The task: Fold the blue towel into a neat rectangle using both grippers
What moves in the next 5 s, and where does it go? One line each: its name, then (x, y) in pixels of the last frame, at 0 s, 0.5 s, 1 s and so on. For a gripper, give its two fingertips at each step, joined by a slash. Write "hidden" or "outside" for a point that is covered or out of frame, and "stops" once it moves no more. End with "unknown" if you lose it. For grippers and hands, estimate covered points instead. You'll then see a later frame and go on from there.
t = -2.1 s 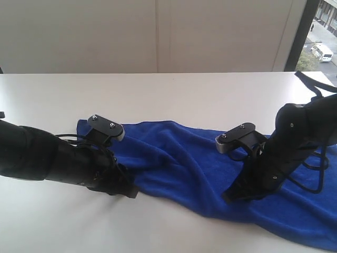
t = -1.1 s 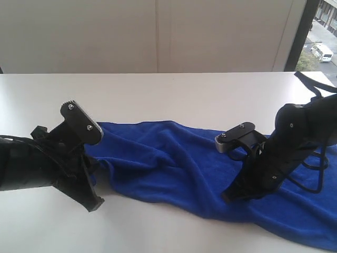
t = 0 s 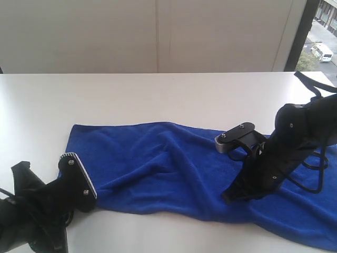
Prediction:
blue towel: (204, 179) (203, 180) (201, 180) (201, 180) (201, 180) (201, 180) (201, 181) (195, 182) (193, 183) stops
robot's left gripper: (69, 202)/(71, 204) (52, 183)/(74, 215) (87, 149)/(93, 155) (96, 138)/(98, 139) (79, 124)/(80, 125) (72, 136)/(73, 136) (75, 141)/(77, 142) (73, 138)/(74, 138) (72, 140)/(73, 141) (85, 137)/(86, 137) (78, 138)/(80, 138)
robot's right gripper: (242, 197)/(242, 197) (242, 198)/(243, 198) (241, 182)/(241, 182) (228, 159)/(228, 159) (180, 183)/(180, 183) (153, 180)/(153, 180) (133, 206)/(133, 206) (147, 227)/(147, 227) (153, 232)/(153, 232) (240, 117)/(240, 117) (309, 134)/(310, 134)

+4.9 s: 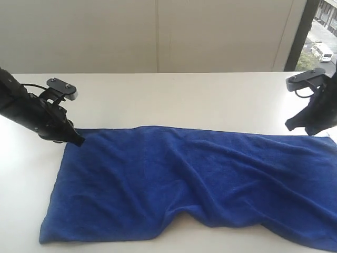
blue towel: (193, 184) (192, 183) (193, 182) (194, 181) (194, 181) (194, 181) (192, 182) (189, 183) (186, 185) stops
robot's left gripper: (77, 138)/(79, 138) (86, 132)/(88, 133) (82, 131)/(83, 132) (80, 130)/(81, 131) (76, 117)/(77, 117) (77, 126)/(79, 127) (74, 202)/(75, 203) (49, 213)/(51, 214) (38, 205)/(39, 206) (29, 225)/(31, 226) (32, 232)/(34, 232)
robot's right gripper: (307, 134)/(307, 134) (310, 146)/(310, 146) (315, 137)/(315, 137) (315, 135)/(315, 135) (318, 119)/(318, 119) (335, 123)/(335, 123) outside outside stops

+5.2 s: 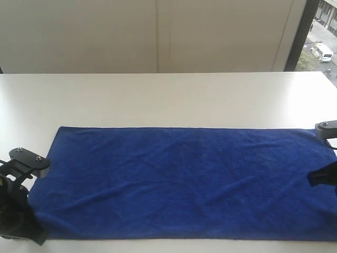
robot's left gripper: (30, 231)/(32, 232) (32, 222)/(34, 223) (30, 232)/(32, 233) (27, 238)/(29, 239) (28, 212)/(29, 213) (30, 198)/(32, 199) (35, 182)/(37, 183) (36, 176)/(38, 177) stops
robot's right gripper: outside outside outside outside outside outside (334, 163)/(334, 163) (327, 159)/(328, 159) (329, 144)/(330, 144) (321, 162)/outside (325, 166)/outside

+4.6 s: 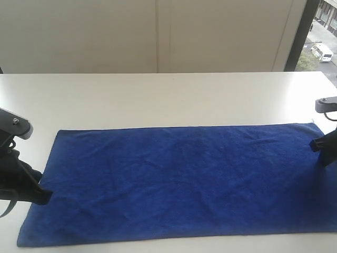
blue towel: (185, 183) (186, 183) (187, 183) (188, 183) (187, 183) (171, 184) (131, 184) (110, 187) (108, 187) (106, 188) (105, 188)
robot's left gripper: (36, 176)/(38, 177) (37, 175)/(39, 176) (37, 175)/(39, 176) (37, 175)/(39, 176) (37, 175)/(39, 176) (37, 175)/(39, 176) (37, 175)/(39, 175) (38, 168)/(40, 168) (6, 157)/(9, 157) (6, 157)/(9, 157) (7, 162)/(9, 162)
robot's right gripper: (321, 165)/outside (325, 166)/outside (327, 166)/outside (330, 167)/outside (329, 160)/(334, 159) (252, 138)/(255, 137) (122, 123)/(125, 121) (63, 125)/(67, 123) (46, 140)/(50, 138) (31, 164)/(56, 143) (111, 120)/(120, 110)

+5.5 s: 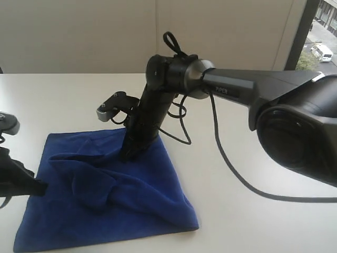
blue towel: (105, 188) (138, 171) (159, 181) (180, 190) (184, 192) (184, 192) (181, 190) stops
robot's left gripper: (28, 177)/(30, 177) (56, 181)/(58, 181) (97, 194)/(98, 195) (148, 175)/(150, 177) (173, 185)/(187, 205) (174, 186)/(188, 205) (167, 178)/(182, 197) (161, 168)/(163, 170) (142, 140)/(144, 142) (116, 169)/(119, 171) (106, 186)/(109, 188)
robot's right gripper: (127, 159)/(128, 158) (166, 150)/(166, 150) (201, 164)/(201, 164) (216, 187)/(216, 187) (220, 176)/(221, 176) (214, 174)/(214, 174) (212, 183)/(212, 183) stops

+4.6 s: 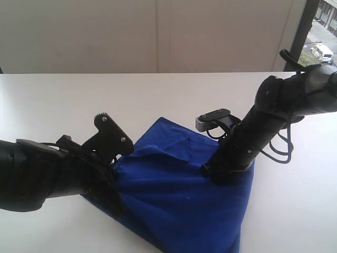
blue towel: (181, 190) (180, 189) (179, 187) (179, 186) (178, 185) (178, 185) (184, 197) (193, 208) (205, 210) (216, 212) (221, 213)
robot's left gripper: (114, 170)/(116, 172) (100, 186)/(108, 193) (66, 172)/(84, 185) (82, 145)/(102, 157) (106, 155)/(119, 164) (133, 153)/(134, 154) (134, 154)/(135, 155) (129, 135)/(130, 136) (126, 144)/(127, 145) (149, 161)/(154, 175) (171, 171)/(178, 190)
robot's right gripper: (212, 183)/(212, 183) (212, 183)/(212, 183) (211, 183)/(212, 183) (211, 143)/(211, 143) (189, 205)/(189, 205) outside outside (205, 221)/(205, 221) (245, 241)/(245, 241) (260, 239)/(260, 239) (257, 240)/(257, 240)

